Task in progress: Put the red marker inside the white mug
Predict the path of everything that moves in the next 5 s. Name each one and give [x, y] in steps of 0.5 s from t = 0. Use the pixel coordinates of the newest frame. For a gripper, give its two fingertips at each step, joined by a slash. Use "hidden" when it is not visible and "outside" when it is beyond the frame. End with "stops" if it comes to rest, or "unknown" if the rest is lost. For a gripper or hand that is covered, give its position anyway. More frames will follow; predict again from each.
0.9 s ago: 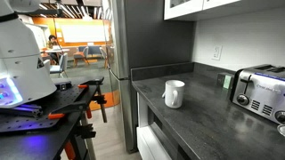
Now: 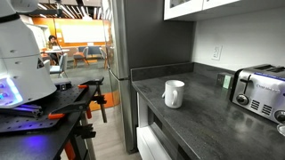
gripper: outside [183, 13]/[165, 17] [177, 39]/[161, 39] [178, 39]/[162, 39] [182, 48]/[165, 49] [178, 65]/[163, 65] [179, 74]/[166, 73] [176, 82]/[164, 80] [177, 87]/[164, 85] [176, 91]/[165, 89] [171, 90]/[168, 89]

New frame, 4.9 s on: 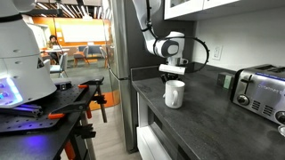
white marker with red cap: [167, 91] [170, 83] [174, 70] [175, 70] [177, 69] [180, 68] [186, 69] [184, 72] [182, 75] [180, 79] [177, 86]
gripper: [172, 90]/[168, 89] [173, 78]/[170, 78] [176, 65]/[173, 66] [177, 59]/[174, 59] [180, 61]/[176, 61] [184, 58]/[180, 59] [189, 58]/[185, 58] [186, 61]/[182, 61] [185, 64]/[181, 64] [184, 65]/[180, 65] [185, 65]/[177, 65]

